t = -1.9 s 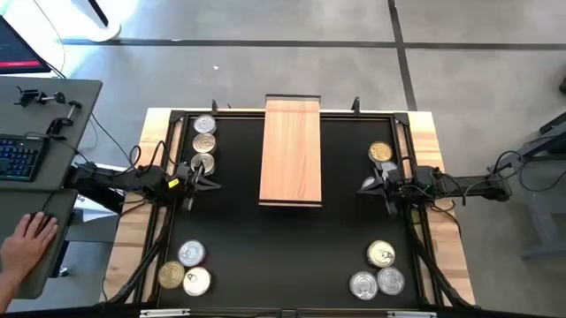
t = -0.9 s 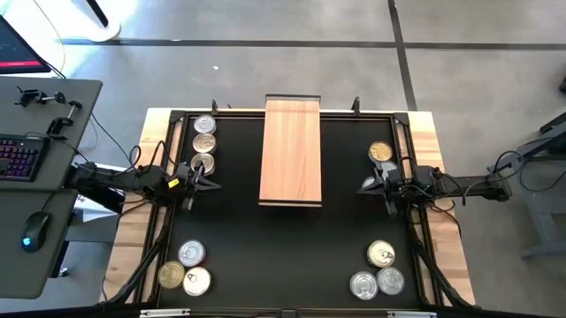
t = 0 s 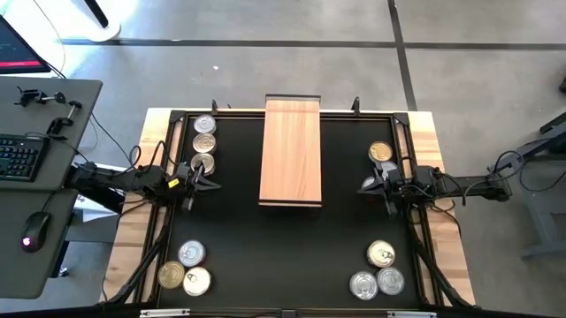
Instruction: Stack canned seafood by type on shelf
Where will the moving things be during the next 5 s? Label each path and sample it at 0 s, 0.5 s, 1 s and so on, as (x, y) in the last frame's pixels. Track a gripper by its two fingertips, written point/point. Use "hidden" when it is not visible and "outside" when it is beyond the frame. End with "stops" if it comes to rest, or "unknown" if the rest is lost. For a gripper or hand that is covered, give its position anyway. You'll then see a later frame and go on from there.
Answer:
gold-lidded can with blue label: (380, 254) (380, 254) (380, 254) (380, 254) (380, 254) (380, 254) (380, 254) (380, 254) (380, 254) (380, 254) (357, 252)
left gripper: (221, 186)/(221, 187) (221, 186)/(221, 187) (221, 186)/(221, 187) (221, 182)/(221, 184) (220, 178)/(220, 180) (202, 155)/(202, 156) (243, 175)/(243, 177) (250, 173)/(250, 175) (253, 197)/(252, 199) (251, 217)/(250, 219) (249, 218)/(249, 220)
right gripper: (356, 191)/(356, 193) (356, 191)/(356, 193) (356, 191)/(356, 193) (356, 191)/(356, 193) (356, 191)/(356, 193) (356, 191)/(356, 193) (363, 176)/(363, 178) (358, 180)/(361, 192) (361, 218)/(374, 234) (367, 246)/(386, 260) (348, 243)/(363, 260)

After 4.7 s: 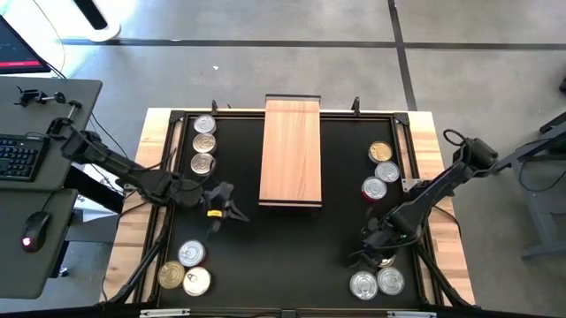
gold-lidded can with blue label: (380, 254) (341, 250) (314, 252) (293, 260) (289, 261) stops
left gripper: (249, 219)/(249, 221) (249, 217)/(249, 219) (253, 227)/(252, 229) (257, 240)/(255, 243) (273, 255)/(270, 259) (281, 258)/(278, 264) stops
right gripper: (369, 247)/(388, 261) (333, 239)/(347, 260) (309, 241)/(319, 263) (297, 243)/(307, 267) (307, 249)/(316, 273) (310, 253)/(318, 276) (305, 254)/(313, 275) (300, 254)/(308, 275) stops

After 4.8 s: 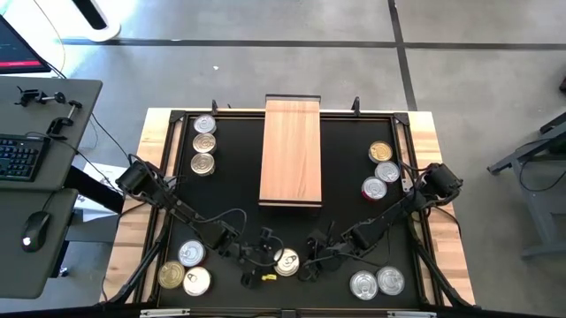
gold-lidded can with blue label: (286, 261) (284, 261) (287, 260) (289, 255) (291, 251) (290, 247) (287, 245) (286, 245) (287, 246) (294, 251) (302, 164)
left gripper: (278, 259)/(276, 265) (277, 259)/(275, 264) (282, 256)/(279, 266) (286, 253)/(283, 263) (290, 249)/(286, 260) (283, 246)/(279, 257) (250, 241)/(249, 246) (236, 250)/(235, 253) (231, 253)/(230, 255) (211, 233)/(210, 236) (224, 220)/(224, 222)
right gripper: (298, 254)/(306, 276) (297, 254)/(305, 276) (290, 250)/(297, 272) (293, 248)/(298, 268) (296, 247)/(298, 264) (294, 242)/(293, 258) (289, 238)/(290, 255) (286, 237)/(288, 254) (286, 238)/(290, 256) (298, 242)/(302, 259) (301, 157)/(303, 169)

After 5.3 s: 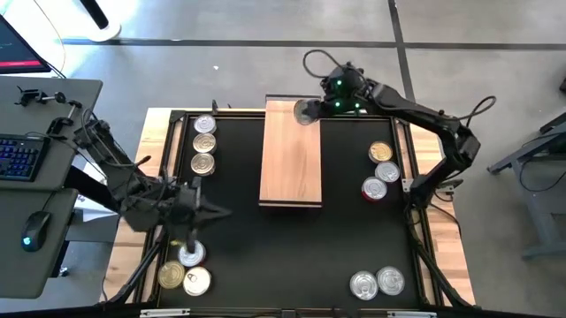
left gripper: (232, 212)/(232, 214) (261, 184)/(261, 185) (260, 183)/(260, 185) (259, 183)/(259, 184) (258, 182)/(258, 184) (255, 181)/(255, 183) (246, 177)/(246, 178) (247, 174)/(247, 176) (253, 173)/(253, 175) (259, 201)/(259, 203) (263, 248)/(261, 250)
right gripper: (303, 106)/(303, 115) (303, 103)/(303, 110) (301, 103)/(301, 110) (300, 104)/(300, 110) (299, 106)/(299, 112) (305, 106)/(305, 112) (324, 104)/(324, 109) (346, 141)/(351, 153) (354, 198)/(366, 216) (360, 254)/(380, 272) (351, 275)/(371, 292)

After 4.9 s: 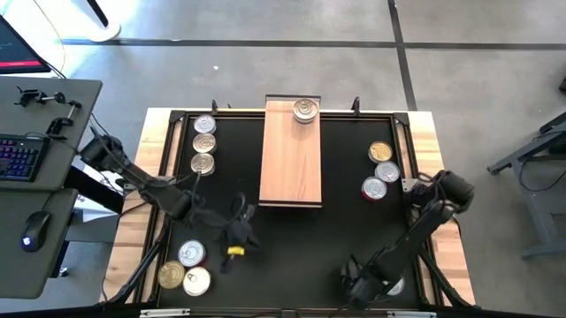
silver-lidded can with red label: (363, 285) (353, 280) (302, 254) (300, 254) (301, 254) (300, 255) (296, 258) stops
left gripper: (260, 244)/(258, 246) (274, 263)/(272, 266) (284, 269)/(282, 272) (290, 255)/(288, 257) (292, 252)/(290, 255) (292, 254)/(290, 257) (290, 255)/(288, 260) stops
right gripper: (353, 276)/(373, 292) (343, 271)/(362, 289) (298, 243)/(308, 265) (316, 252)/(325, 271) (313, 249)/(320, 268) (307, 248)/(313, 266) (302, 250)/(309, 269) (299, 251)/(306, 269) (306, 247)/(312, 268) (311, 245)/(317, 267) (302, 248)/(308, 269)

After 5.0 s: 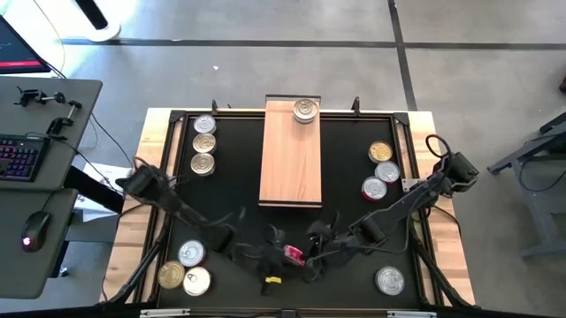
silver-lidded can with red label: (294, 255) (298, 258) (297, 258) (297, 257) (299, 232) (305, 191) (310, 149) (312, 132) stops
left gripper: (292, 254)/(288, 263) (251, 221)/(250, 224) (243, 227)/(243, 230) (235, 233)/(235, 235) (231, 234)/(231, 237) (231, 233)/(231, 235) (230, 231)/(230, 234) (237, 218)/(237, 220) (248, 196)/(248, 198) (259, 174)/(259, 176) (248, 169)/(248, 170)
right gripper: (302, 248)/(308, 269) (300, 250)/(304, 266) (298, 250)/(302, 266) (295, 249)/(301, 266) (298, 225)/(302, 240) (304, 185)/(305, 197) (310, 146)/(309, 153) (312, 129)/(310, 135) stops

